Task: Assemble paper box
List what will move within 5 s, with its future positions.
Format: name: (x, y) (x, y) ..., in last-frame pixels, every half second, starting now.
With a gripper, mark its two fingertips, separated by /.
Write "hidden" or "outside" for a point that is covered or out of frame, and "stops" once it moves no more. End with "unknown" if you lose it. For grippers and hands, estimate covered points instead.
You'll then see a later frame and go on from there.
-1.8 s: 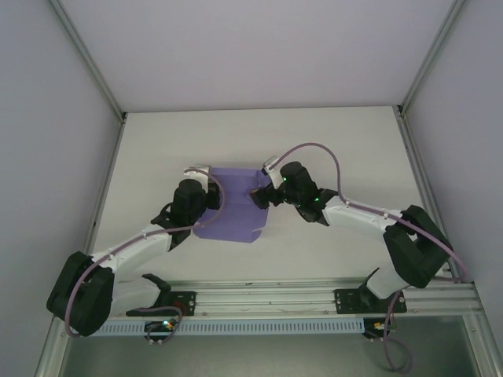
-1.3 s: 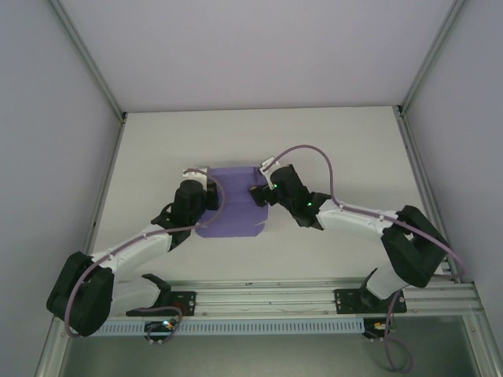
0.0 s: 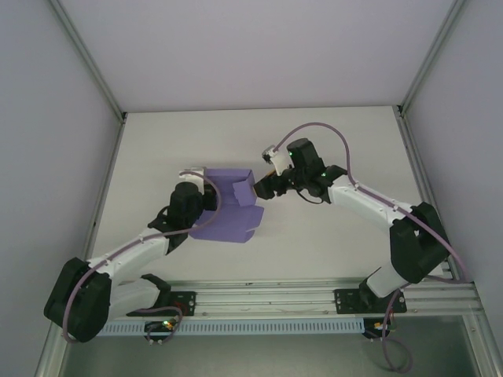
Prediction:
purple paper box: (229, 205) (229, 205) (231, 204) (234, 201) (235, 200) (236, 200) (240, 197) (242, 197) (244, 197) (240, 194) (242, 191)
robot's right gripper: (253, 186)/(265, 176) (254, 196)/(267, 184) (248, 188)/(258, 177) (253, 176)/(254, 176) (250, 176)/(256, 172) (253, 179)/(261, 174) (260, 171)/(261, 170) (267, 168)/(269, 167) (259, 177)/(269, 172) (252, 182)/(273, 165) (258, 173)/(270, 166)

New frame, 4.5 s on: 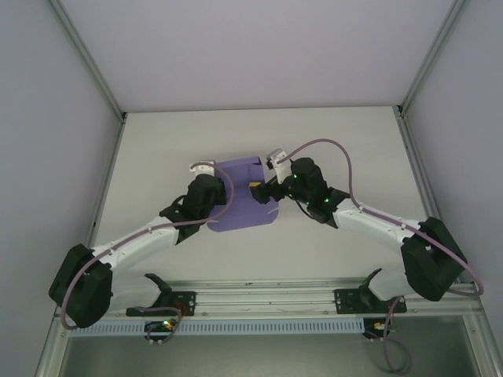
purple paper box: (240, 194) (242, 191) (246, 189) (251, 187) (252, 186) (250, 189) (250, 191) (251, 190) (257, 187) (261, 186) (262, 187)
robot's left gripper: (213, 176)/(214, 176) (214, 175)/(215, 175) (214, 175)/(215, 175) (221, 175)/(222, 175) (221, 175)/(223, 175) (218, 175)/(219, 175) (221, 170)/(222, 170) (222, 170)/(224, 170) (225, 170)/(226, 170) (229, 170)/(230, 170) (231, 170)/(232, 170)
robot's right gripper: (253, 182)/(274, 165) (258, 173)/(269, 166) (261, 164)/(263, 164) (270, 163)/(271, 162) (270, 159)/(271, 158) (260, 174)/(283, 163) (271, 170)/(296, 156) (265, 168)/(277, 161) (272, 164)/(273, 164) (279, 162)/(281, 162) (281, 162)/(282, 162)

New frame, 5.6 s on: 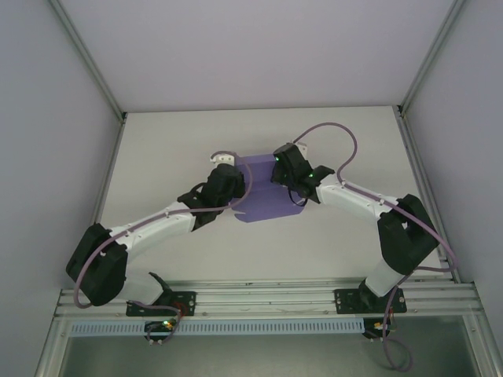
purple paper box: (263, 188) (256, 186) (250, 186) (249, 199) (260, 215) (265, 215) (264, 208) (262, 202) (260, 196) (259, 192) (259, 190)
robot's left gripper: (233, 170)/(234, 170) (228, 167)/(230, 167) (217, 169)/(218, 168) (220, 176)/(221, 176) (247, 188)/(248, 188) (246, 188)/(249, 190) (245, 189)/(250, 191) (245, 187)/(246, 187) (235, 173)/(236, 173) (231, 175)/(232, 175) (231, 174)/(232, 174)
robot's right gripper: (284, 167)/(286, 167) (278, 154)/(280, 154) (264, 162)/(285, 154) (271, 151)/(297, 142) (269, 181)/(293, 173) (269, 182)/(293, 175) (268, 184)/(292, 176) (267, 187)/(290, 177) (284, 179)/(309, 172) (272, 171)/(285, 167) (272, 171)/(277, 170)

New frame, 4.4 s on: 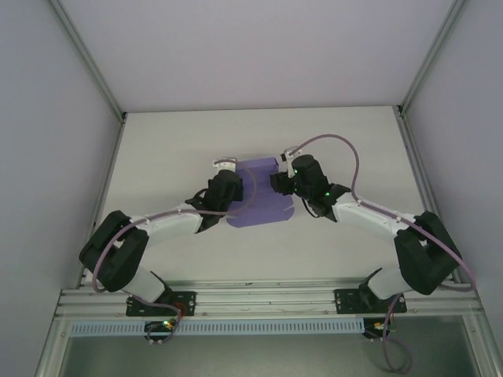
purple paper box: (259, 192) (259, 191) (259, 188) (257, 188) (256, 188) (255, 187) (254, 186) (259, 190) (275, 203) (282, 209) (274, 202)
robot's left gripper: (231, 173)/(232, 173) (231, 174)/(232, 174) (228, 170)/(237, 170) (223, 169)/(233, 168) (230, 173)/(233, 173) (230, 165)/(230, 165) (226, 166)/(227, 166) (217, 169)/(242, 169) (179, 176)/(204, 170) (167, 189)/(190, 178) (169, 190)/(191, 180)
robot's right gripper: (274, 173)/(288, 169) (270, 169)/(278, 168) (278, 168)/(279, 168) (280, 168)/(281, 167) (278, 169)/(279, 169) (277, 169)/(278, 169) (275, 169)/(276, 169) (282, 168)/(284, 168) (272, 178)/(272, 177) (260, 200)/(256, 196) (262, 197)/(249, 171)

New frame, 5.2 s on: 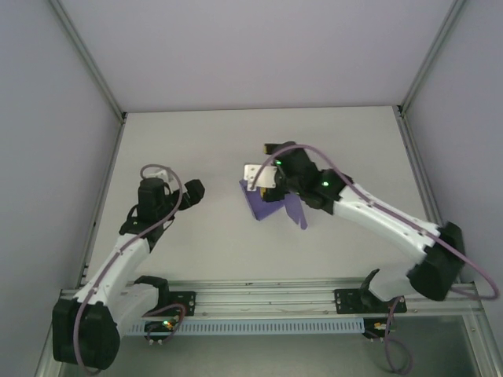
purple paper box: (271, 199) (270, 196) (270, 196) (266, 189) (270, 188) (274, 190) (275, 190) (276, 188) (277, 188) (275, 189) (267, 177)
robot's left gripper: (174, 191)/(197, 181) (189, 178)/(211, 170) (198, 176)/(220, 168) (192, 173)/(215, 167) (181, 187)/(205, 180) (192, 187)/(216, 185) (217, 171)/(240, 180) (244, 172)/(253, 179) (251, 176)/(251, 176) (250, 177)/(251, 177) (243, 157)/(243, 157)
robot's right gripper: (263, 183)/(265, 151) (272, 188)/(293, 165) (290, 216)/(306, 206) (286, 182)/(286, 182) (286, 164)/(286, 164) (290, 176)/(284, 146) (309, 169)/(326, 141) (306, 170)/(320, 150) (302, 171)/(309, 156) (300, 172)/(300, 172) (291, 159)/(291, 159)

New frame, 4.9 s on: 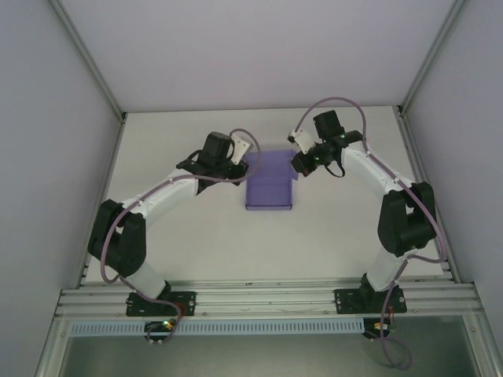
purple paper box: (270, 179) (259, 167) (256, 170) (252, 178) (247, 187) (243, 195) (240, 198) (242, 198) (240, 194) stops
robot's left gripper: (245, 163)/(245, 163) (237, 149)/(237, 149) (235, 157)/(235, 157) (233, 172)/(238, 172) (218, 176)/(244, 174) (200, 184)/(222, 172) (217, 192)/(225, 186) (220, 189)/(222, 187) (218, 187)/(219, 186) (217, 187)/(219, 186) (211, 185)/(227, 178)
robot's right gripper: (294, 163)/(294, 163) (280, 151)/(280, 151) (274, 156)/(275, 156) (275, 170)/(276, 170) (274, 181)/(274, 181) (267, 187)/(268, 186) (263, 200)/(269, 198) (263, 214)/(287, 201) (256, 180)/(277, 179) (244, 186)/(256, 190) (251, 184)/(256, 188)

